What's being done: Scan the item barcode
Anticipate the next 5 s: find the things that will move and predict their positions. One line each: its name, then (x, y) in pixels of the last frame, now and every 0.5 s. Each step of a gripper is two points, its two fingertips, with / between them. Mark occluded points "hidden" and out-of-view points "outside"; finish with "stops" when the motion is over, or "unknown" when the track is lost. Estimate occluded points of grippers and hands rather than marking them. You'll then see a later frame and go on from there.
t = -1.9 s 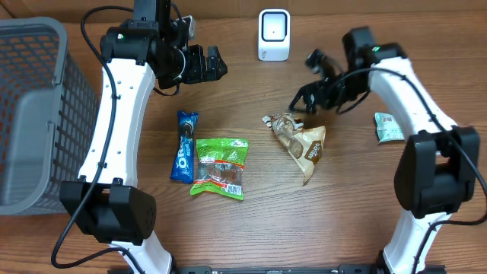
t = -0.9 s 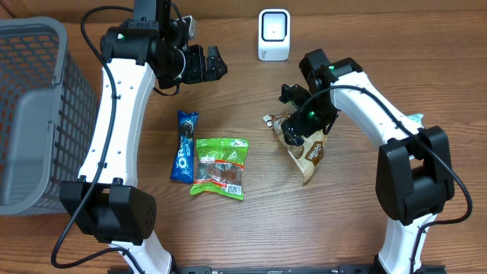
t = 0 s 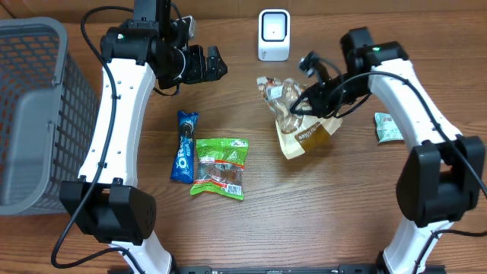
beige and brown snack pouch: (296, 118) (291, 100) (294, 87) (293, 79) (295, 73) (300, 68) (305, 48) (309, 19) (299, 22) (289, 23) (288, 25)
robot's right gripper: (291, 111)/(291, 111) (289, 88)/(289, 88) (294, 85)/(294, 85) (291, 80)/(291, 80) (294, 72)/(294, 72) (294, 68)/(294, 68) (308, 46)/(308, 46) (306, 23)/(307, 23) (297, 26)/(297, 26) (291, 27)/(291, 27) (290, 30)/(291, 30)

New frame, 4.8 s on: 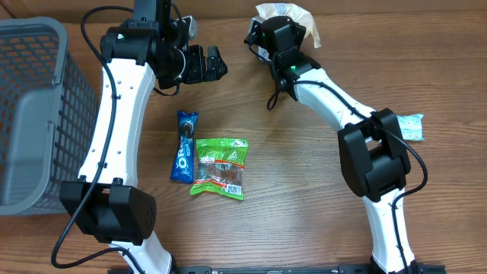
beige and brown snack pouch: (288, 24) (290, 26) (291, 27) (292, 25) (294, 23) (297, 23) (304, 37) (332, 54) (375, 97) (374, 104) (371, 104)
robot's right gripper: (290, 28)/(290, 27) (291, 31)/(291, 31) (294, 31)/(294, 31) (294, 30)/(294, 30) (296, 26)/(296, 26) (294, 26)/(294, 26) (300, 37)/(300, 37) (319, 40)/(319, 40) (380, 93)/(380, 93) (378, 92)/(394, 101) (365, 84)/(385, 92)

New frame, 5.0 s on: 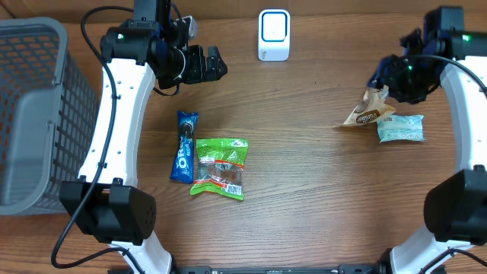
green Haribo candy bag: (220, 167) (220, 167) (220, 167) (220, 167) (228, 159) (237, 150) (245, 142) stops
robot's left gripper: (187, 77)/(223, 69) (187, 77)/(223, 69) (187, 77)/(223, 69) (187, 75)/(222, 67) (160, 78)/(192, 61) stops
robot's right gripper: (365, 84)/(385, 92) (303, 95)/(324, 102) (265, 130)/(285, 137) (235, 164)/(256, 171) (223, 180)/(238, 184) (257, 153)/(257, 153) (248, 146)/(273, 150) (238, 124)/(267, 112) (240, 131)/(265, 123) (269, 132)/(300, 138) (225, 106)/(231, 105)

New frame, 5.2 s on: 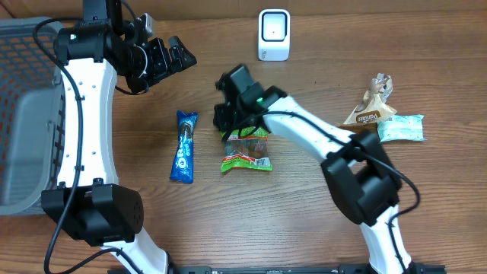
green Haribo candy bag: (245, 142) (264, 155) (275, 149) (275, 149) (275, 151) (258, 164) (277, 113) (291, 75) (297, 59) hidden hidden
robot's right gripper: (215, 126)/(220, 125) (238, 126)/(246, 126) (276, 87)/(305, 87) (290, 127)/(314, 122) (268, 143)/(287, 136) (269, 158)/(270, 158) (284, 95)/(284, 95) (301, 75)/(301, 75) (301, 54)/(301, 54) outside outside

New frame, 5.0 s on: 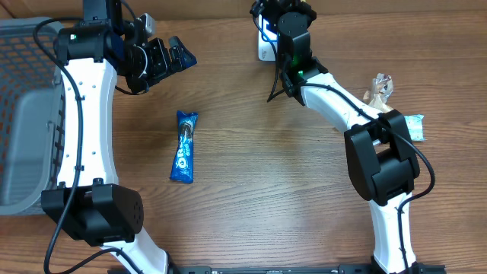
beige and brown snack pouch: (371, 104) (371, 104) (371, 104) (371, 104) (371, 104) (371, 104) (371, 104) (371, 104) (371, 99) (371, 93) (370, 86)
green Haribo candy bag: hidden hidden hidden hidden (223, 90) (209, 116) (209, 116) (208, 110) (283, 114) (374, 117) (389, 116)
robot's right gripper: outside outside outside outside (263, 21)/(263, 21) (305, 42)/(326, 38) (229, 83)/(255, 85) (226, 111)/(227, 111) (311, 78)/(311, 78) (404, 113)/(411, 118) (410, 85)/(429, 100)

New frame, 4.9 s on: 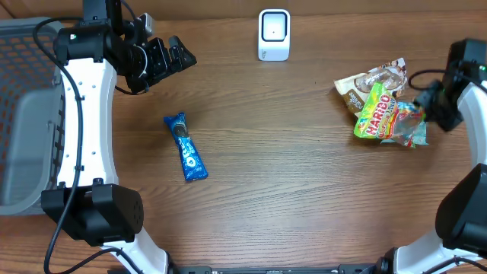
blue Oreo packet: (186, 147) (186, 147) (186, 147) (188, 146) (207, 147) (236, 148) (265, 148) stops
robot's left gripper: (161, 78)/(192, 61) (161, 78)/(192, 61) (161, 78)/(192, 61) (131, 69)/(157, 45) (117, 76)/(144, 51) (111, 73)/(139, 48) stops
robot's right gripper: (420, 104)/(438, 119) (295, 70)/(315, 74) (202, 122)/(223, 119) (179, 151)/(198, 142) (230, 140)/(231, 139) (277, 137)/(286, 141) (267, 142)/(281, 139) (256, 135)/(268, 131) (263, 147)/(274, 143) (251, 144)/(264, 139) (259, 157)/(271, 151)

